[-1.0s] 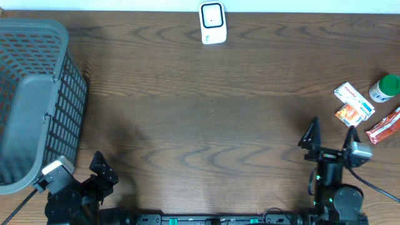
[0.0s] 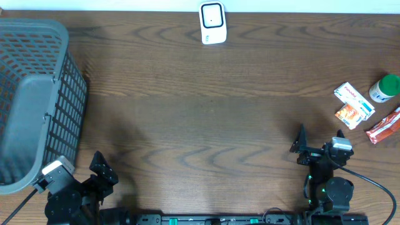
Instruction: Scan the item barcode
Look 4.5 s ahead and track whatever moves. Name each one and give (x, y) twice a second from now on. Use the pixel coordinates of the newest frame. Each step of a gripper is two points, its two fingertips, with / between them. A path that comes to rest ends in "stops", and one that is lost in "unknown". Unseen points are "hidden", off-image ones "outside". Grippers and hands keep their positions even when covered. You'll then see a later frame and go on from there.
robot's left gripper: (70, 170)/(99, 154) (70, 170)/(99, 154) (70, 170)/(99, 154) (87, 132)/(113, 123) (94, 134)/(120, 126) stops

